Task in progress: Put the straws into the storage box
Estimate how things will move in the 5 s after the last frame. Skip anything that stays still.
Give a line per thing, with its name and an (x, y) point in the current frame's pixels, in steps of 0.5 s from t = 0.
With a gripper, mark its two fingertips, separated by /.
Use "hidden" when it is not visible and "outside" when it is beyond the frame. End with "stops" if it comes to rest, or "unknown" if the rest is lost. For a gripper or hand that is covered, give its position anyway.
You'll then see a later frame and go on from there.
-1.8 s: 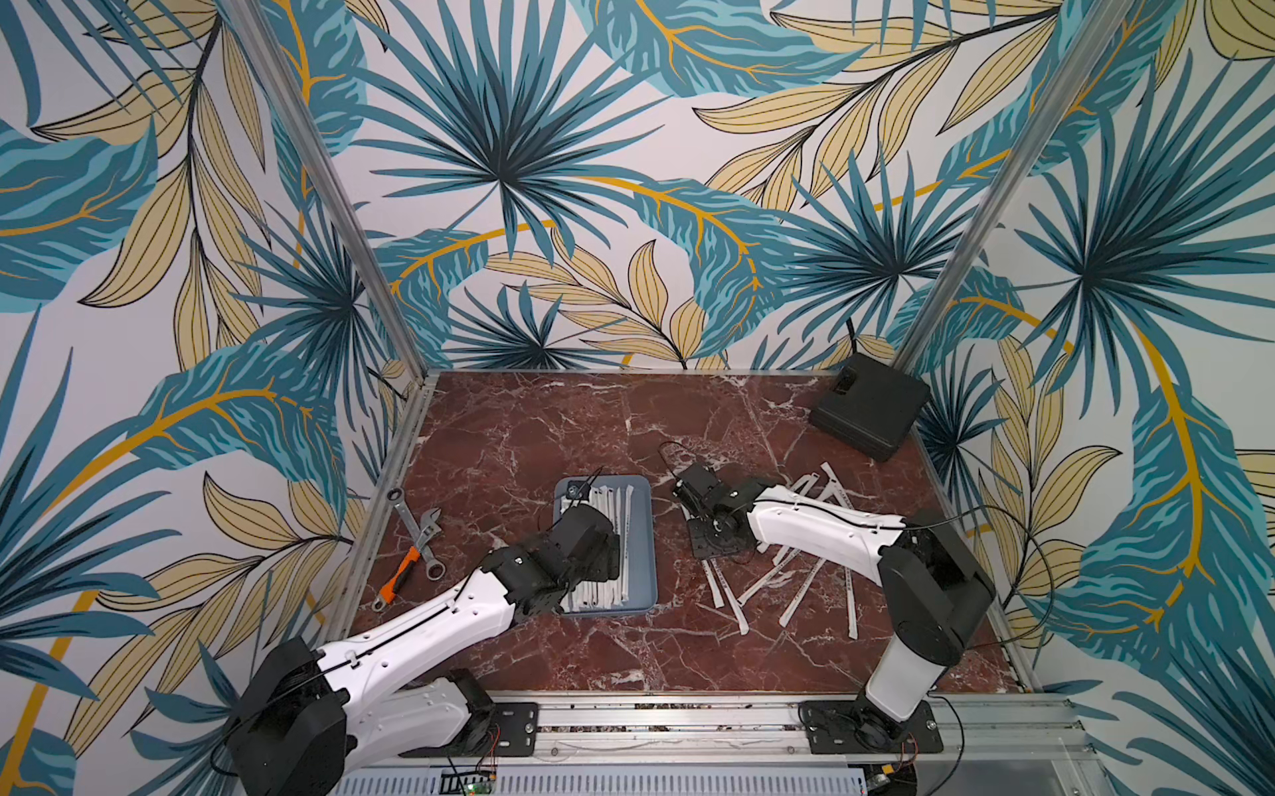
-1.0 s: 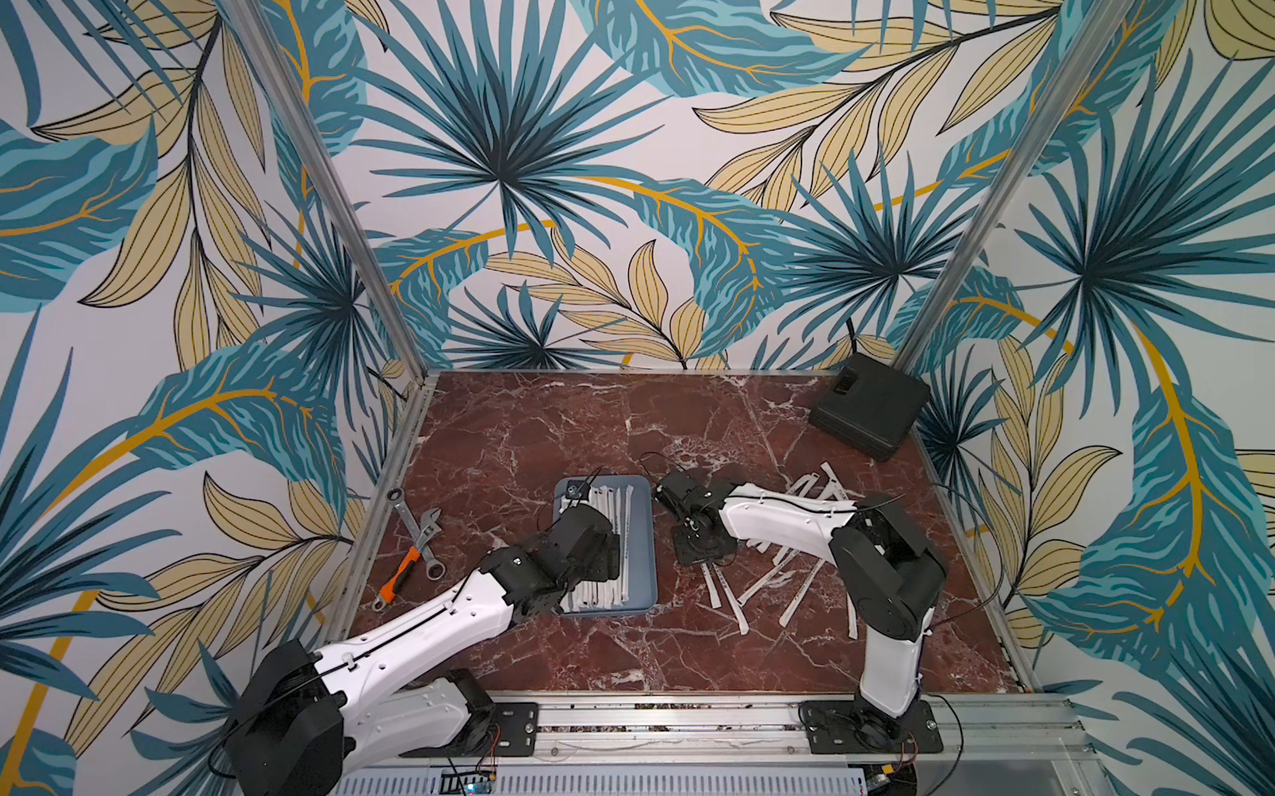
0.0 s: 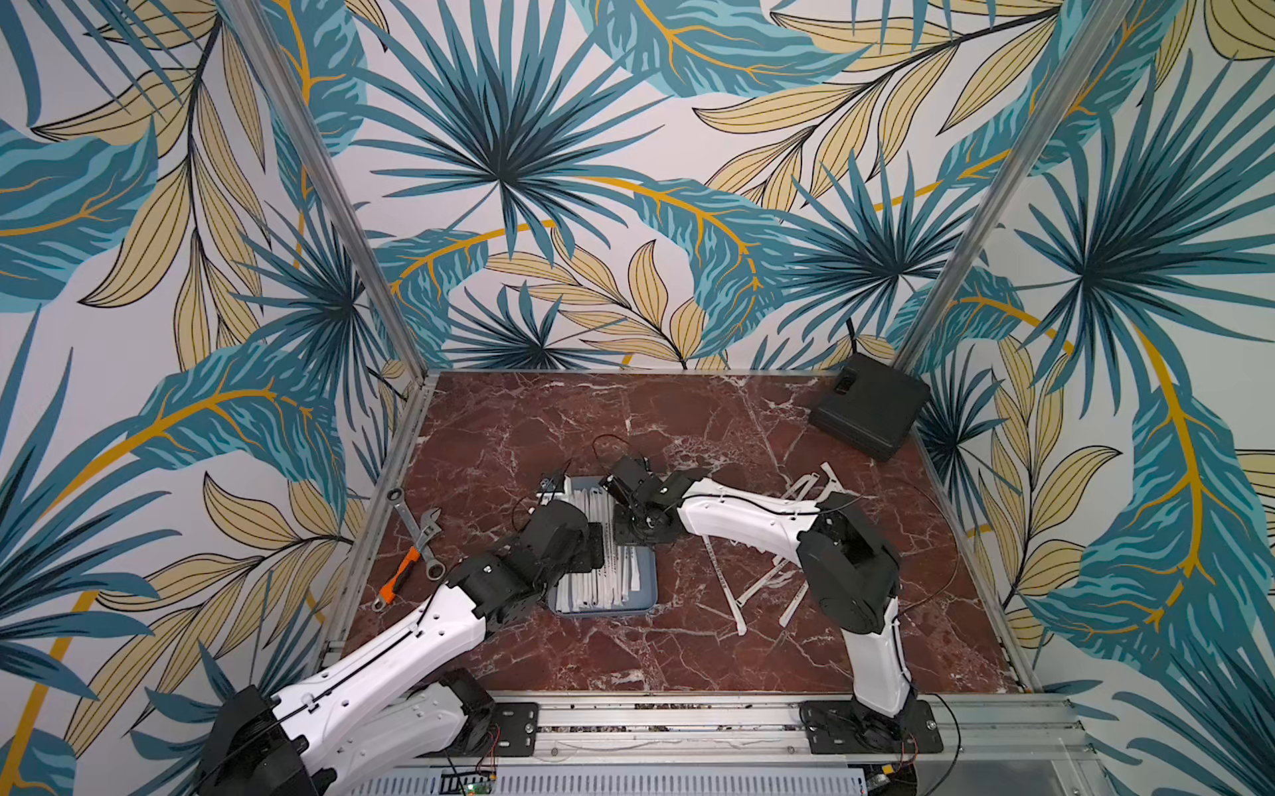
white wrapped straw: (725, 583) (725, 583) (725, 583) (725, 583) (690, 559) (646, 529) (638, 529) (639, 537) stops
left gripper: (590, 559)/(590, 543) (590, 559)/(590, 543) (610, 565)/(611, 549) (631, 570)/(633, 554) (602, 559)/(602, 543) (560, 544)/(559, 528) (553, 544)/(551, 528) (555, 547)/(553, 531) (569, 552)/(568, 536) (602, 559)/(602, 543) (614, 560)/(614, 544)
right gripper: (630, 541)/(637, 541) (626, 547)/(635, 547) (664, 555)/(676, 554) (703, 564)/(717, 562) (680, 544)/(692, 543) (641, 519)/(650, 518) (634, 518)/(643, 518) (634, 524)/(644, 524) (665, 526)/(678, 528) (745, 524)/(759, 530) (767, 522)/(780, 529)

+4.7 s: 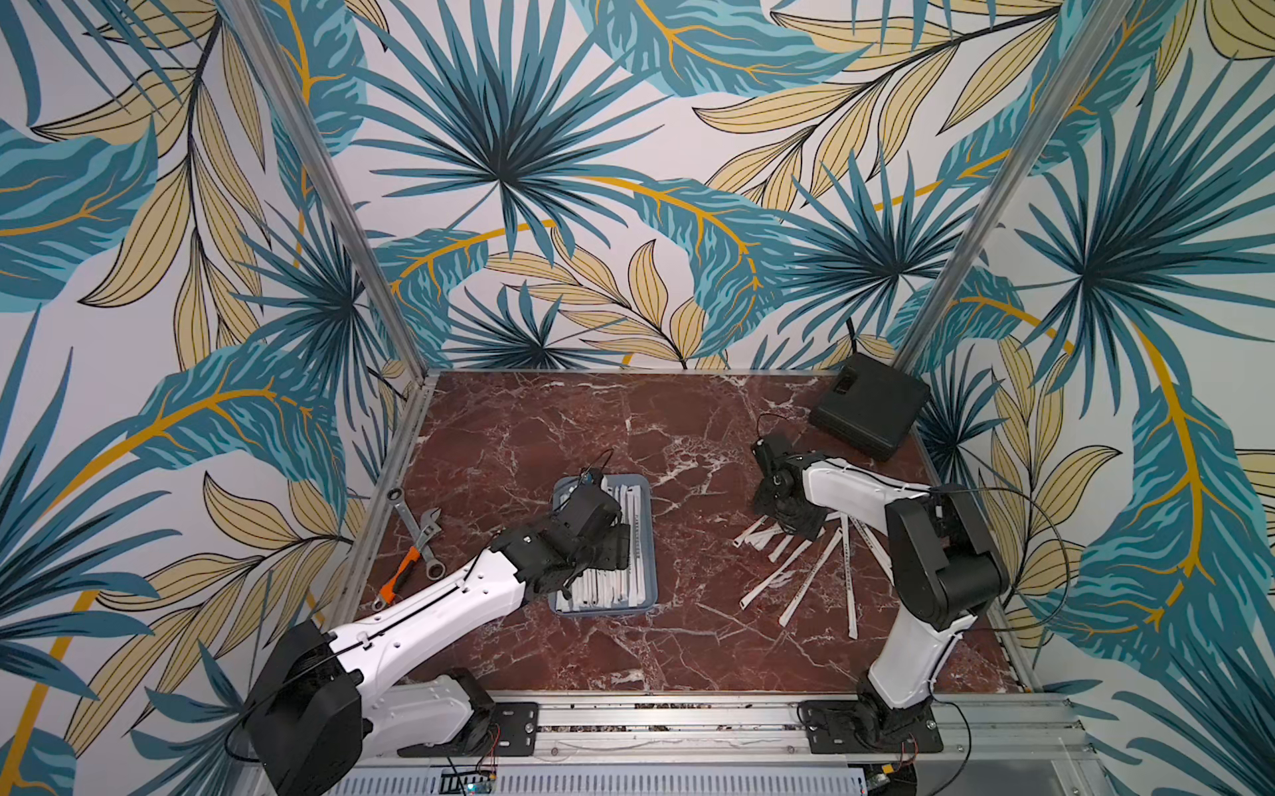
white wrapped straw: (771, 509) (756, 515) (740, 521) (725, 527) (719, 529) (707, 537) (651, 531) (637, 540) stops
white wrapped straw: (783, 511) (768, 514) (752, 517) (737, 519) stops
white wrapped straw: (787, 513) (774, 515) (760, 516) (747, 517) stops
white wrapped straw: (797, 517) (782, 516) (768, 515) (753, 513) stops
white wrapped straw: (803, 521) (790, 520) (778, 519) (765, 517) stops
white wrapped straw: (845, 505) (831, 500) (817, 495) (803, 490) stops
white wrapped straw: (873, 545) (856, 531) (839, 516) (823, 501) stops
left gripper: (616, 561)/(616, 545) (614, 559)/(614, 543) (612, 556)/(612, 540) (610, 553)/(610, 537) (604, 555)/(604, 539) (596, 552)/(596, 536) (586, 553)/(586, 537) (582, 553)/(582, 537) (578, 553)/(577, 537) (573, 552)/(572, 536) (569, 551)/(567, 535)
right gripper: (777, 523)/(791, 531) (760, 521)/(773, 527) (744, 519)/(755, 523) (727, 517)/(737, 519) (717, 526)/(726, 526) (704, 532)/(712, 532) (647, 524)/(655, 524) (632, 531)/(643, 531) (657, 530)/(669, 530) (689, 525)/(701, 526) (721, 520)/(733, 522)

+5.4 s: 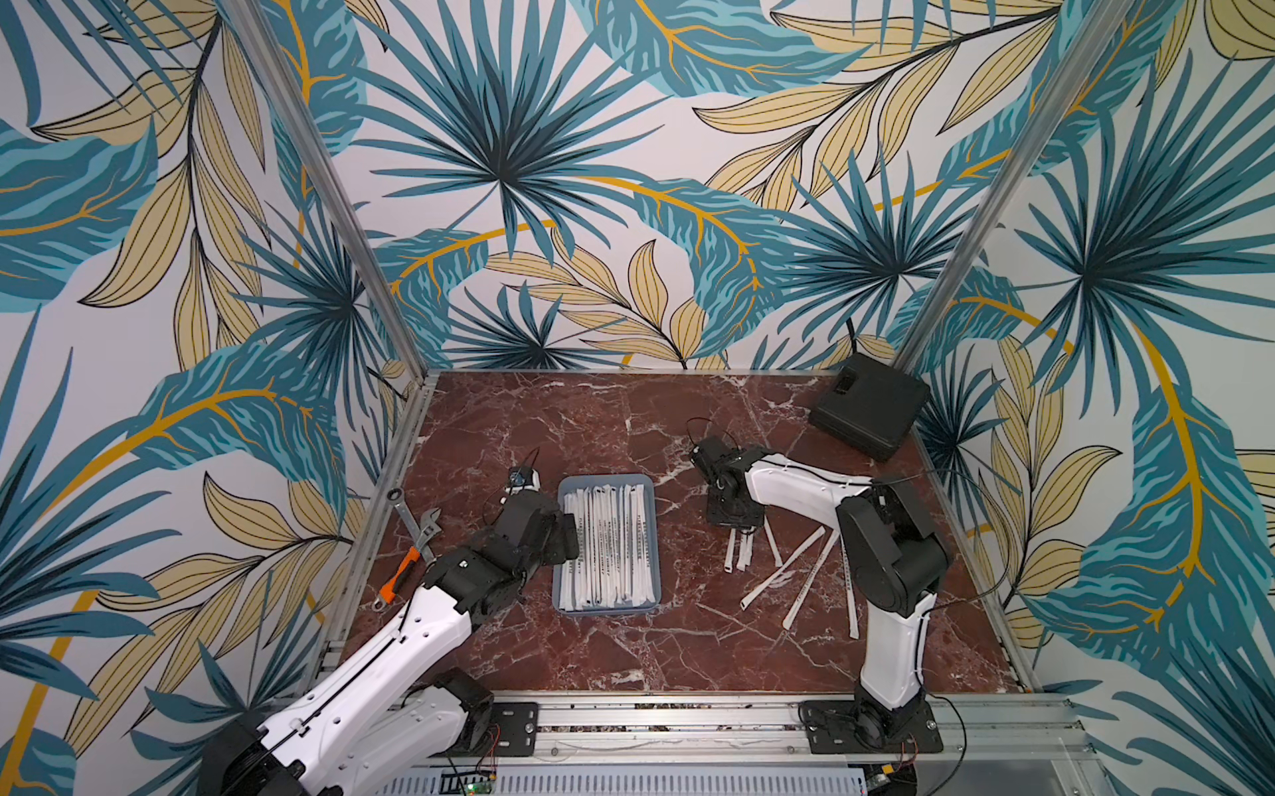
white wrapped straw: (733, 521) (713, 523) (590, 537) (580, 546) stops
left gripper: (568, 551)/(566, 535) (556, 549)/(554, 533) (522, 537)/(518, 521) (520, 537)/(516, 521) (549, 539)/(546, 523) (605, 560)/(606, 544) (608, 554)/(608, 538) (590, 548)/(589, 532) (570, 544)/(568, 528) stops
right gripper: (727, 523)/(737, 525) (709, 525)/(717, 525) (586, 537)/(594, 537) (572, 551)/(584, 551) (661, 521)/(674, 521) (730, 517)/(742, 518) (741, 514)/(750, 516) stops

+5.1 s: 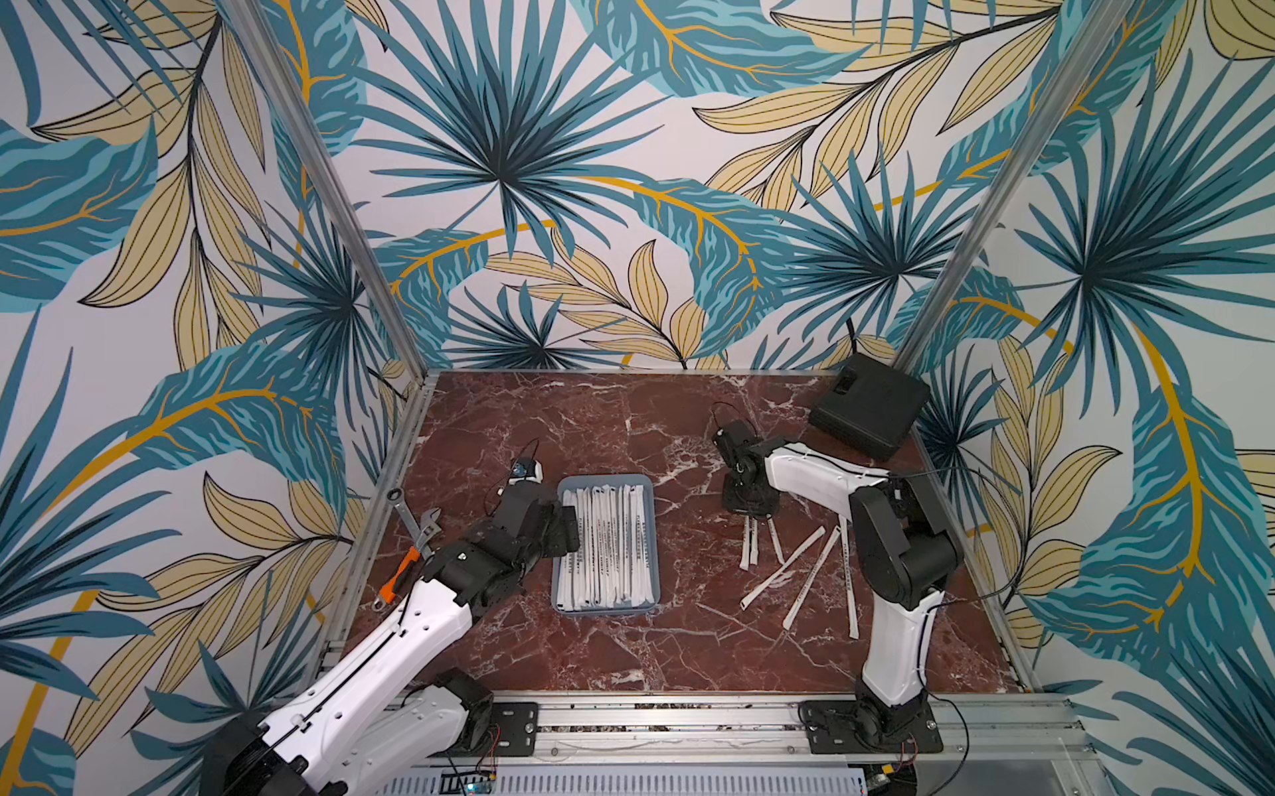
white wrapped straw: (747, 517) (734, 522) (651, 523) (596, 541) (584, 547) stops
white wrapped straw: (755, 511) (755, 511) (755, 511) (755, 511) (755, 511) (755, 511) (694, 508) (632, 504) (593, 514) (588, 545) (588, 545)
white wrapped straw: (769, 517) (769, 517) (769, 517) (769, 517) (769, 517) (769, 517) (758, 516) (748, 514) stops
left gripper: (568, 545)/(566, 529) (564, 545)/(562, 529) (532, 537)/(528, 521) (525, 535)/(521, 519) (566, 550)/(565, 534) (620, 569)/(624, 553) (589, 557)/(590, 541) (558, 545)/(556, 529) (540, 537)/(536, 521) (540, 537)/(536, 521) (564, 539)/(562, 523)
right gripper: (743, 511)/(751, 511) (730, 516)/(738, 516) (647, 517)/(655, 517) (587, 541)/(598, 541) (648, 537)/(659, 537) (749, 519)/(759, 519) (691, 522)/(700, 522) (633, 526)/(641, 526) (593, 535)/(602, 535) (582, 553)/(594, 553) (666, 509)/(680, 511)

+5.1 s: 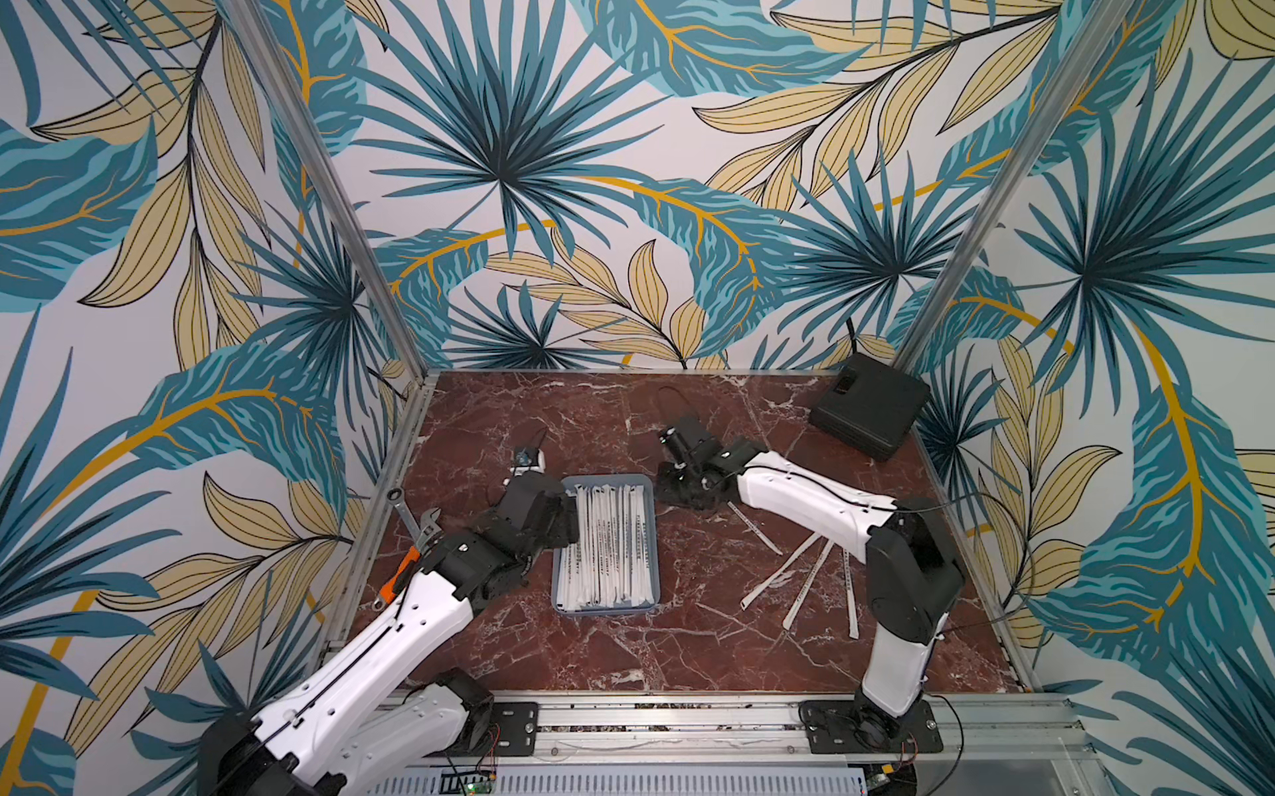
white wrapped straw: (741, 513) (736, 515) (719, 522) (693, 529) (663, 538) (643, 544) stops
white wrapped straw: (783, 567) (783, 567) (783, 567) (783, 567) (783, 567) (783, 567) (783, 567) (782, 567) (753, 563) (705, 555) (656, 547)
left gripper: (568, 539)/(566, 523) (624, 559)/(627, 544) (602, 548)/(602, 532) (585, 545)/(585, 529) (571, 545)/(570, 529) (593, 554)/(594, 538) (638, 567)/(642, 551) (638, 565)/(642, 549) (620, 557)/(623, 541) (598, 552)/(598, 536) (576, 547)/(574, 531)
right gripper: (677, 503)/(691, 505) (722, 506)/(733, 506) (714, 513)/(722, 513) (689, 522)/(698, 522) (659, 531)/(669, 531) (693, 543)/(704, 546) (769, 558)/(780, 564) (773, 570)/(783, 575) (747, 567)/(756, 570) (700, 558)/(710, 560) (652, 550)/(664, 550)

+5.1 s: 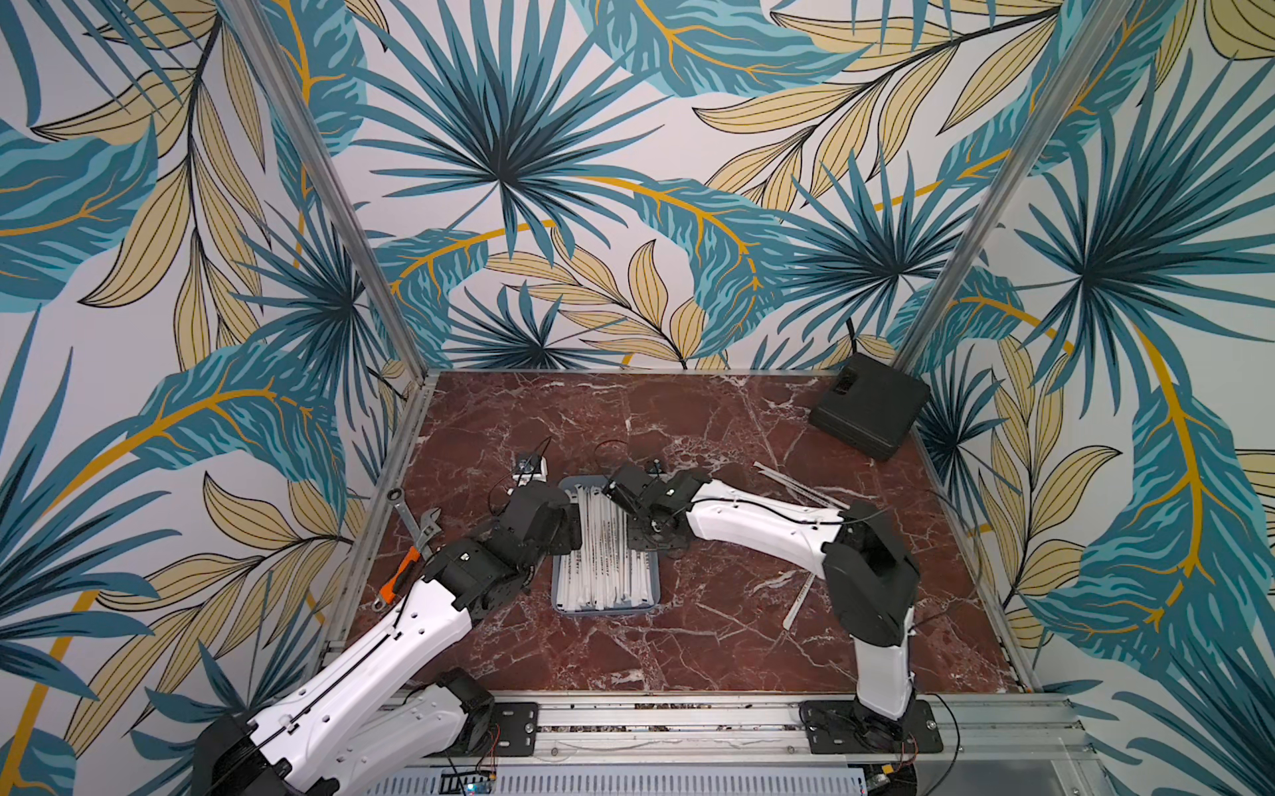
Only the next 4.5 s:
white wrapped straw: (811, 577) (811, 577) (808, 575) (763, 565) (689, 551) (630, 541) stops
white wrapped straw: (823, 501) (823, 501) (823, 501) (823, 501) (823, 501) (823, 501) (823, 501) (823, 501) (823, 501) (793, 515)
left gripper: (570, 545)/(568, 529) (640, 564)/(643, 548) (657, 562)/(662, 546) (628, 553)/(630, 537) (596, 550)/(596, 534) (570, 547)/(568, 531) (585, 551)/(584, 535) (649, 567)/(653, 551) stops
right gripper: (640, 547)/(651, 547) (769, 562)/(781, 565) (800, 577)/(810, 581) (756, 568)/(763, 571) (683, 553)/(691, 555) (626, 543)/(635, 543) (658, 544)/(670, 546) (791, 516)/(803, 524) (841, 509)/(851, 517) (825, 513)/(833, 521)

